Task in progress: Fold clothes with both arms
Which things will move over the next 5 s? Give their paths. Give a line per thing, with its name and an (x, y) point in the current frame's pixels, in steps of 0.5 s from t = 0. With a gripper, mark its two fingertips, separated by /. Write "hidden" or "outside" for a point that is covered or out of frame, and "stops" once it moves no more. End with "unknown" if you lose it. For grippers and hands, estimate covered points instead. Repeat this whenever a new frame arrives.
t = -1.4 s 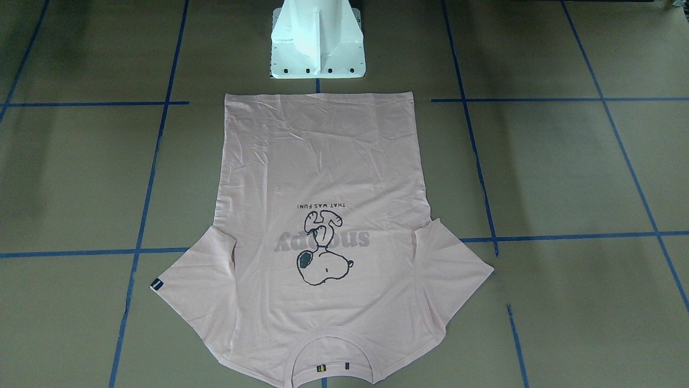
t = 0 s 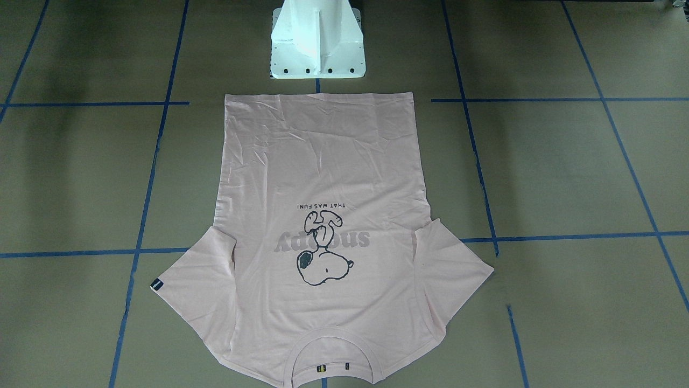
robot's right gripper: outside outside (27, 270)/outside (144, 293)/(102, 296) (166, 289)/(137, 290) (169, 286)/(144, 287) (169, 285)/(147, 286) (167, 286)/(146, 286) (165, 287)/(164, 287) (186, 287)/(186, 287) (238, 281)/(237, 281)

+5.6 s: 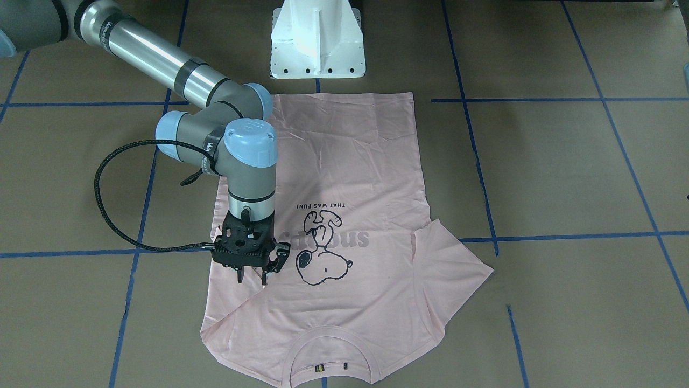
robot's left gripper: outside (684, 235)/(632, 215) (590, 248)/(555, 240) (520, 263)/(495, 262) (510, 272)/(488, 272) (502, 273)/(481, 273) (494, 270)/(477, 270) (492, 270)/(478, 270) (493, 270)/(478, 270) (486, 270)/(484, 270) (474, 264)/(473, 264)
robot's right gripper: (263, 282)/(243, 280) (249, 292)/(201, 292) (142, 298)/(88, 310) (118, 296)/(64, 309) stops

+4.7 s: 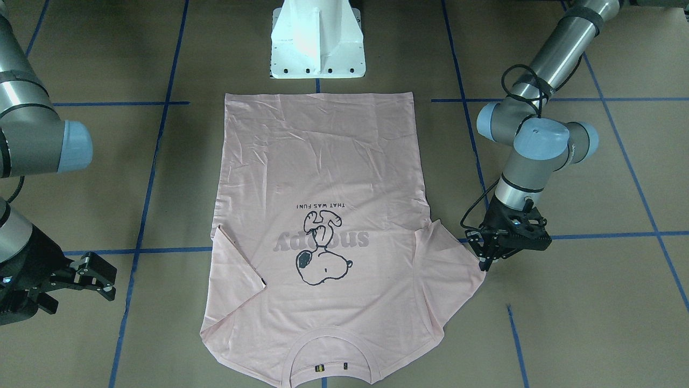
robot's left gripper: (483, 269)/(482, 269) (466, 261)/(465, 261) (432, 265)/(431, 265) (407, 276)/(407, 276) (402, 258)/(380, 258) (398, 197)/(355, 189) (398, 145)/(359, 135) (407, 114)/(374, 109) (415, 105)/(396, 105) (418, 102)/(401, 103) (414, 100)/(402, 101)
robot's right gripper: (113, 296)/(59, 308) (112, 296)/(59, 308) (113, 296)/(60, 308) (113, 295)/(60, 308) (113, 291)/(59, 304) (171, 242)/(125, 247) (237, 128)/(199, 130) (251, 93)/(217, 94) (252, 87)/(219, 88) stops

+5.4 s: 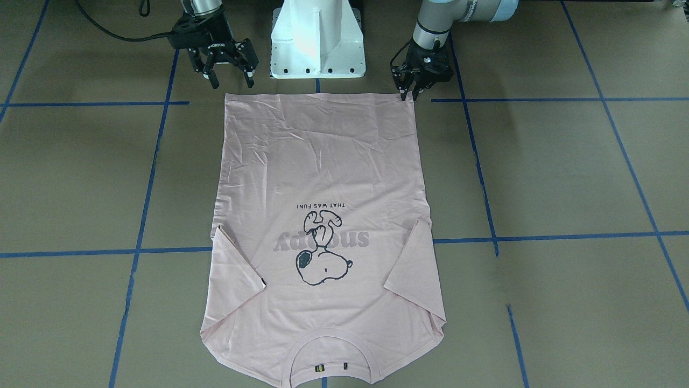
pink Snoopy T-shirt: (323, 242) (323, 242) (323, 242) (323, 242) (323, 242) (323, 242) (323, 242) (323, 242) (323, 242) (320, 220) (316, 190)
robot's left gripper: (412, 100)/(402, 100) (411, 99)/(402, 99) (407, 99)/(405, 99) (404, 97)/(403, 97) (401, 97)/(400, 97) (399, 96)/(398, 96) (399, 96)/(398, 96) (399, 96)/(398, 96) (399, 95)/(398, 95) (397, 94)/(396, 94) (391, 69)/(390, 69)
robot's right gripper: (251, 87)/(219, 88) (252, 87)/(219, 88) (252, 87)/(220, 88) (249, 89)/(222, 88) (244, 98)/(218, 96) (241, 102)/(219, 100) (240, 102)/(223, 100) (238, 101)/(223, 100) (235, 102)/(227, 101) (232, 102)/(232, 102) (225, 71)/(224, 71)

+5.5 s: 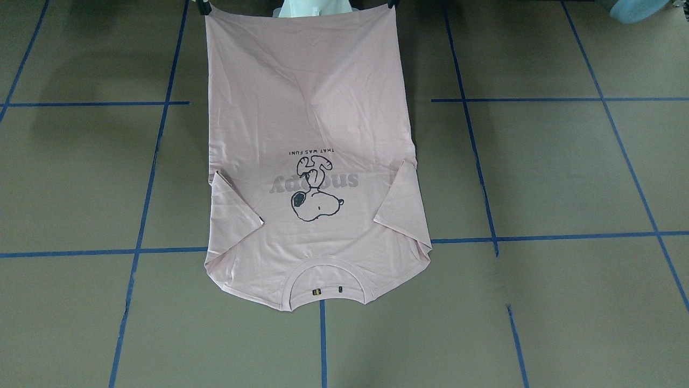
pink Snoopy T-shirt: (312, 161) (314, 179) (315, 198) (316, 217) (319, 225) (321, 231) stops
robot's left gripper: (391, 8)/(390, 8) (400, 41)/(399, 41) (417, 101)/(416, 101) (430, 158)/(429, 158) (448, 239)/(447, 239) (479, 276)/(453, 273) (485, 253)/(441, 245) (468, 186)/(429, 176) (429, 155)/(401, 152) (421, 158)/(396, 156) (419, 159)/(395, 157)
robot's right gripper: (208, 14)/(207, 14) (210, 40)/(209, 40) (211, 119)/(211, 119) (204, 182)/(203, 181) (203, 269)/(202, 269) (205, 313)/(177, 308) (222, 295)/(176, 292) (206, 267)/(160, 268) (204, 255)/(157, 256) stops

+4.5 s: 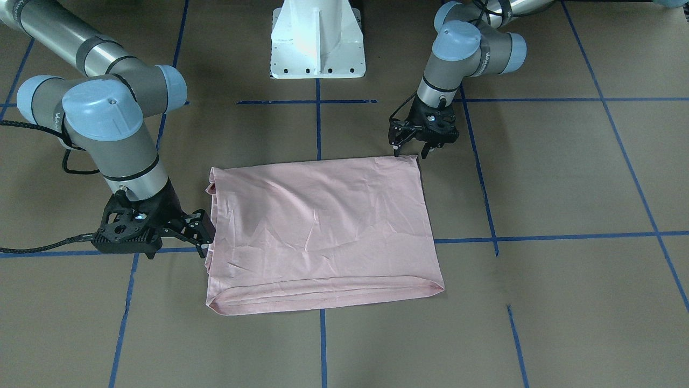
pink Snoopy T-shirt: (322, 235) (322, 235) (322, 235) (324, 236) (328, 236) (331, 237) (355, 249) (385, 264) (414, 279) (422, 282) (422, 282)
robot's left gripper: (421, 158)/(396, 156) (419, 159)/(396, 157) (418, 160)/(397, 159) (413, 160)/(399, 161) (406, 161)/(405, 161) (426, 167)/(425, 167) (488, 218)/(487, 218) (536, 306)/(535, 306) (551, 346)/(546, 345) (566, 330)/(521, 321) (565, 324)/(517, 314)
robot's right gripper: (203, 255)/(156, 256) (203, 255)/(156, 256) (203, 255)/(156, 256) (203, 255)/(155, 256) (202, 255)/(155, 256) (202, 255)/(155, 256) (204, 254)/(157, 255) (208, 252)/(162, 254) (217, 249)/(170, 251) (278, 234)/(235, 232) (335, 221)/(298, 213)

